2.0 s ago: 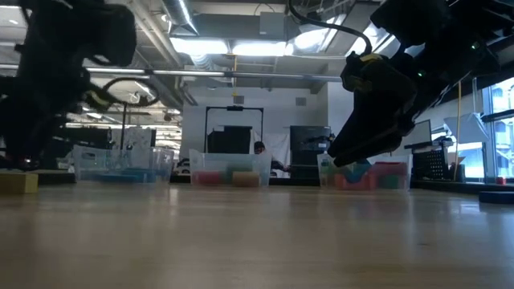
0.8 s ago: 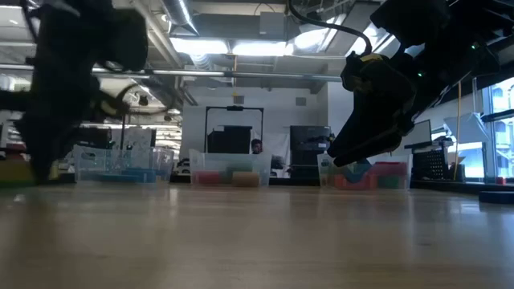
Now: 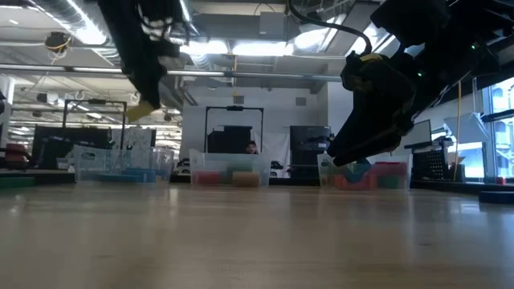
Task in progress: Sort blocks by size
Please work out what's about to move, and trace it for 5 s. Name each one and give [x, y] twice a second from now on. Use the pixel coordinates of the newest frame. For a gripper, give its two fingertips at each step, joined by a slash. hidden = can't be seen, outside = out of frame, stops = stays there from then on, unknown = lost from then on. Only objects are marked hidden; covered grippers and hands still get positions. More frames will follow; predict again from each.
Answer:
yellow block: [141, 111] [135, 142] [137, 165] stops
robot's left gripper: [155, 105]/[156, 106] [148, 135]/[150, 137] [142, 138]/[147, 141] [156, 105]/[161, 107] [154, 94]/[151, 94] [134, 90]/[123, 88] [99, 128]/[80, 132] [39, 152]/[11, 159] outside outside outside

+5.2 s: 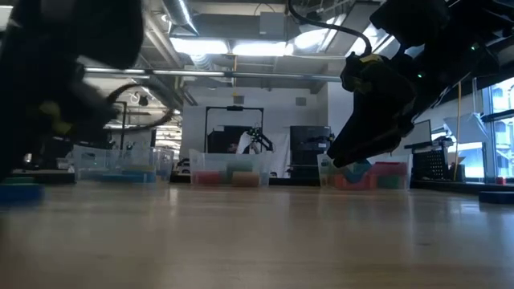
long green block: [15, 182] [15, 182] [15, 182] [15, 182] [15, 182] [36, 187] [70, 192] [70, 192] [70, 192] [75, 193] [107, 156]
long blue block: [16, 194] [24, 194] [31, 194] stops
robot's left gripper: outside [25, 142]/[25, 142] [0, 170]/outside [0, 171]/outside outside [38, 178]/[37, 178] [90, 126]/[90, 126] [119, 123]/[92, 125] [93, 180]/[51, 188] [89, 192]/[60, 198] [109, 144]/[92, 148]

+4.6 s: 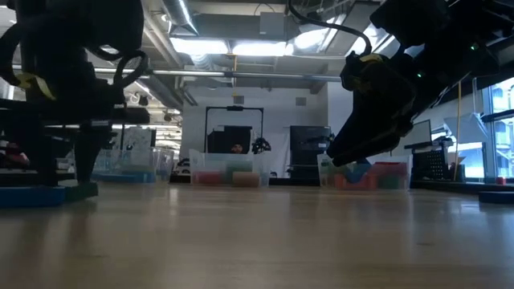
long green block: [76, 193] [115, 147] [154, 101] [148, 123] [143, 150] [144, 166] stops
robot's left gripper: [88, 191]/[66, 196] [122, 128]/[109, 131] [151, 104]/[151, 106] [143, 126]/[148, 128] [138, 141]/[145, 142] [137, 139]/[147, 141] [151, 129]/[150, 125] [81, 133]/[60, 123] [32, 185]/[11, 184] [39, 176]/[11, 172] [25, 165]/outside

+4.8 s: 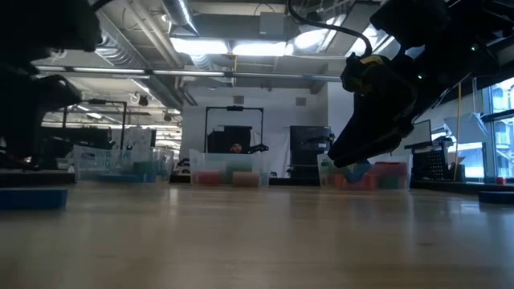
long blue block: [31, 198] [31, 198] [31, 198] [31, 198] [31, 198] [31, 198] [31, 198] [31, 198] [35, 197] [64, 166] [126, 114]
robot's left gripper: [35, 152]/outside [28, 180]/outside [79, 177]/[57, 178] [75, 146]/[49, 138] [85, 148]/[48, 134] [35, 126]/outside [32, 137]/outside [31, 177]/outside [24, 204]/outside [61, 164]/[46, 165] [132, 112]/[133, 111]

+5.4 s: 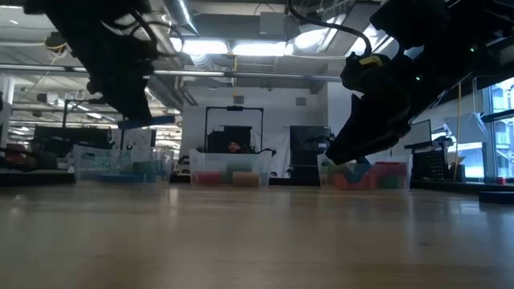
long blue block: [146, 122] [145, 129] [131, 132] [116, 170] stops
long blue block: [498, 197] [498, 197] [498, 197] [498, 197] [498, 197] [498, 197] [498, 197] [496, 197] [410, 143] [324, 89] [238, 35]
robot's left gripper: [145, 122]/[150, 123] [141, 129]/[148, 131] [124, 130]/[133, 134] [131, 125]/[144, 130] [158, 106]/[166, 104] [171, 107]/[172, 102] [172, 122]/[171, 119] [174, 121]/[173, 118] [175, 119]/[174, 114] [185, 100]/[181, 90] [217, 79]/[215, 62]
robot's right gripper: [327, 156]/[334, 162] [326, 156]/[334, 162] [326, 155]/[334, 161] [329, 148]/[334, 157] [400, 135]/[396, 141] [456, 161]/[442, 156] outside/[489, 188] outside/[503, 201] [402, 170]/[397, 169] [298, 104]/[297, 107] [236, 26]/[237, 35]

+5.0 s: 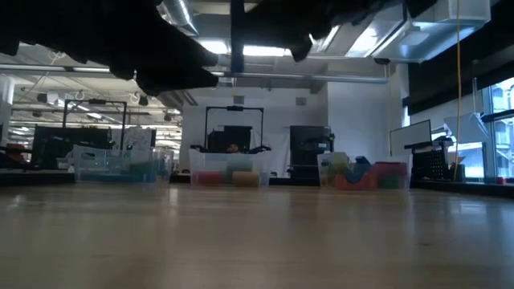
long blue block: [238, 35] [217, 28] [219, 30] [182, 55] [155, 106] [134, 137] [120, 166] [116, 170] stops
robot's left gripper: [217, 79]/[215, 62] [236, 68]/[235, 50] [238, 59]/[238, 50] [191, 81]/[192, 77] [151, 121]/[156, 122] [129, 141]/[136, 142] [122, 147]/[132, 151] [167, 102]/[177, 99] [199, 77]/[206, 69] [202, 84]/[209, 77] [202, 83]/[208, 78]
robot's right gripper: [236, 26]/[237, 35] [215, 15]/[217, 26] [215, 12]/[218, 30] [278, 26]/[273, 62] [297, 85]/[297, 108] [304, 101]/[305, 121] [308, 102]/[307, 122] [363, 107]/[352, 125] [479, 121]/[473, 117] outside outside

